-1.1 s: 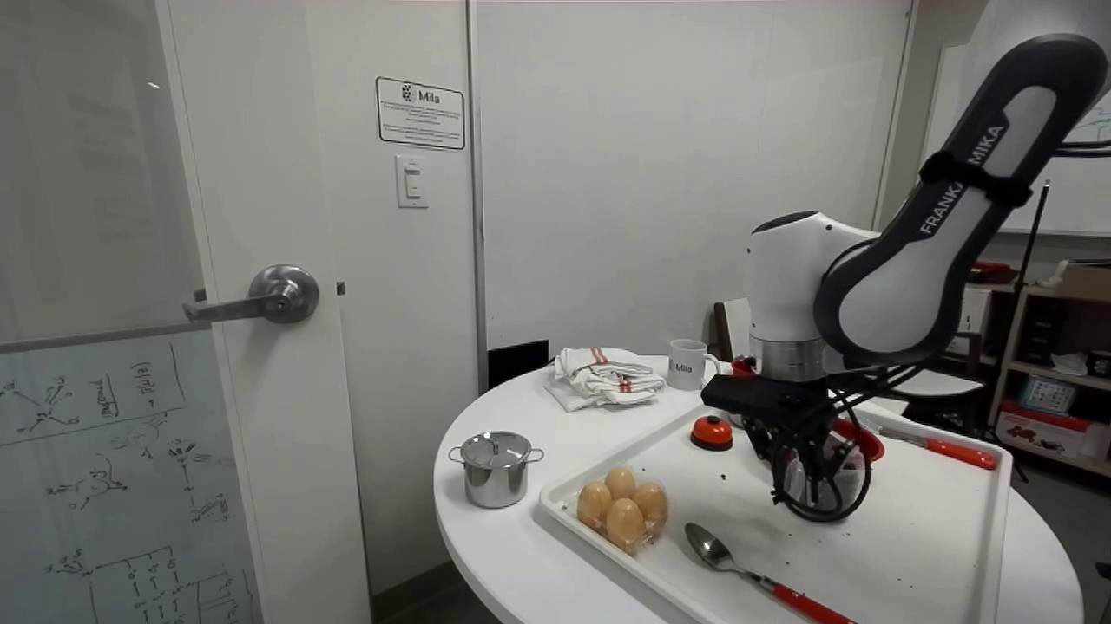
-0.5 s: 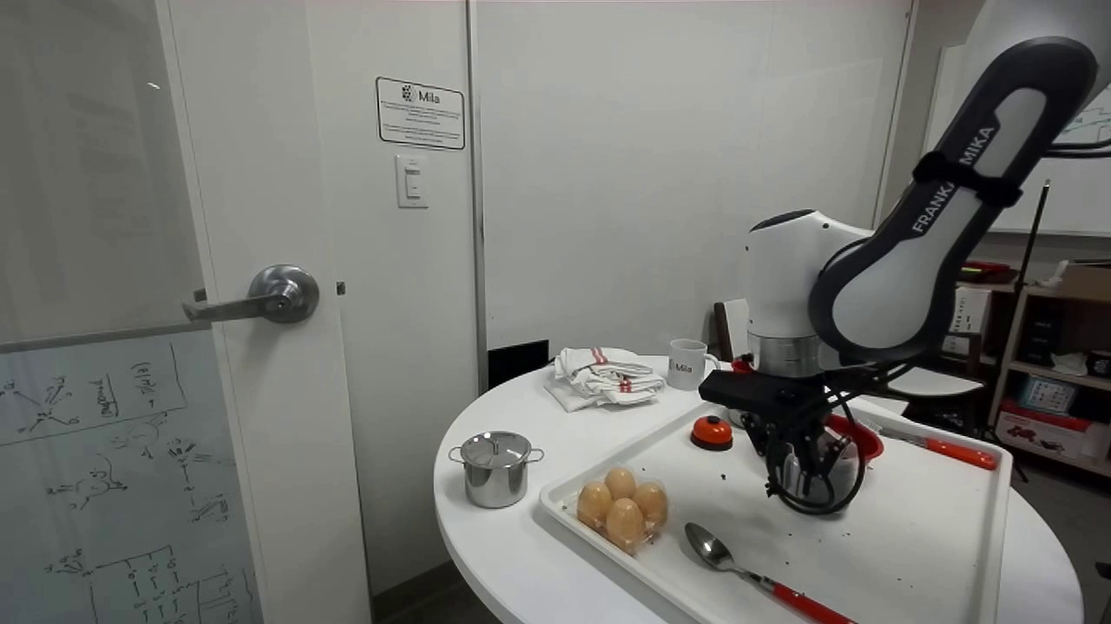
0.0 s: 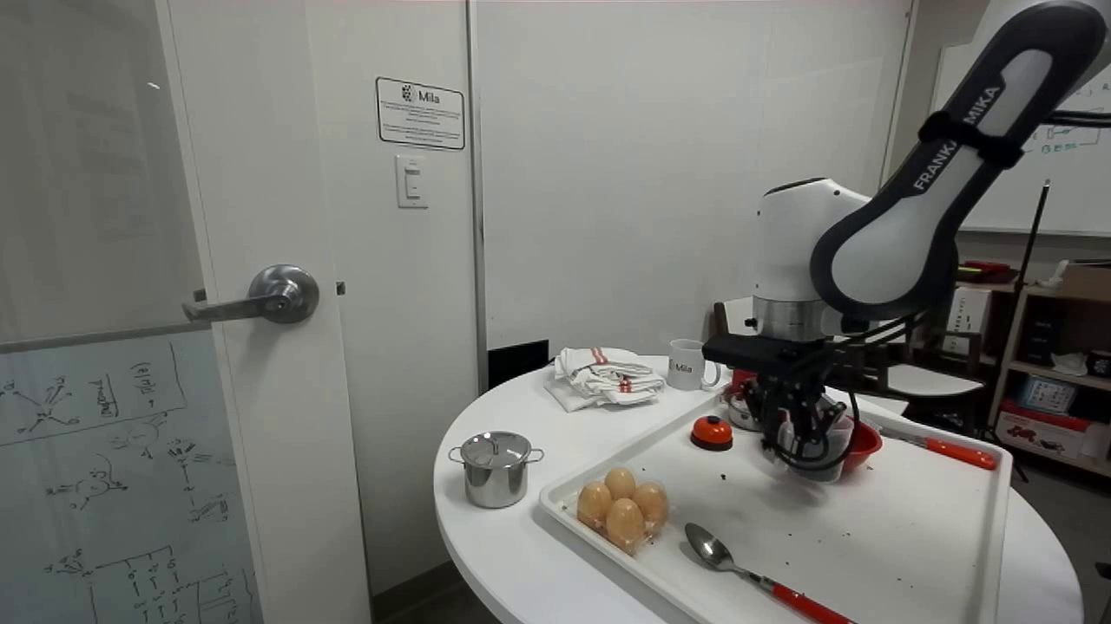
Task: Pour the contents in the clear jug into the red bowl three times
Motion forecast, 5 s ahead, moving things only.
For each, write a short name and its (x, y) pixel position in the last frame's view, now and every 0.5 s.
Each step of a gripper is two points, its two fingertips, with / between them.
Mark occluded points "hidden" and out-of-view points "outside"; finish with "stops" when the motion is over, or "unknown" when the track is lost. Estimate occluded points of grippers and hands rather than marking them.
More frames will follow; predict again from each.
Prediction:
clear plastic jug: (811, 444) (799, 432) (797, 419) (792, 408) (796, 400) (807, 389) (813, 376) (817, 368) (825, 374) (810, 392) (791, 404)
gripper: (793, 462)/(778, 456) (784, 441)/(768, 436) (787, 412)/(772, 406) (779, 396)/(765, 390) (785, 383)/(771, 376) (807, 371)/(793, 365) (816, 350)/(802, 344) (826, 337)/(811, 330) (839, 344)/(824, 337) (820, 372)/(806, 364) (787, 392)/(773, 383)

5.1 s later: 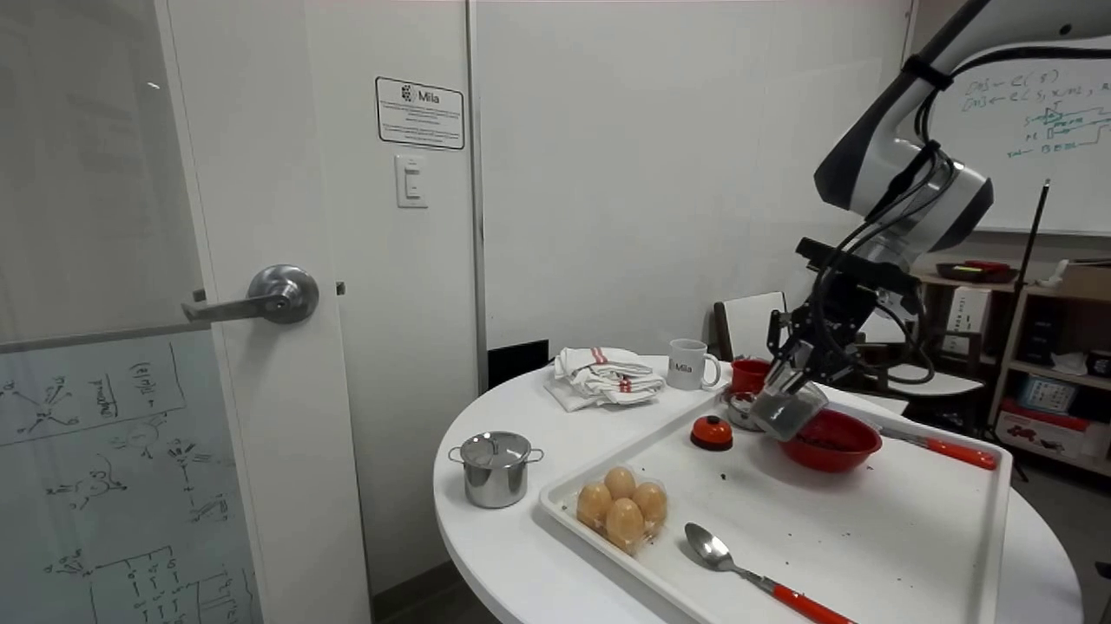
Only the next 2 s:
clear plastic jug: (788, 406) (793, 439) (799, 473) (804, 483) (802, 496)
gripper: (785, 396)/(770, 388) (777, 451)/(759, 442) (794, 496)/(774, 490) (803, 503)/(783, 499) (818, 502)/(769, 492)

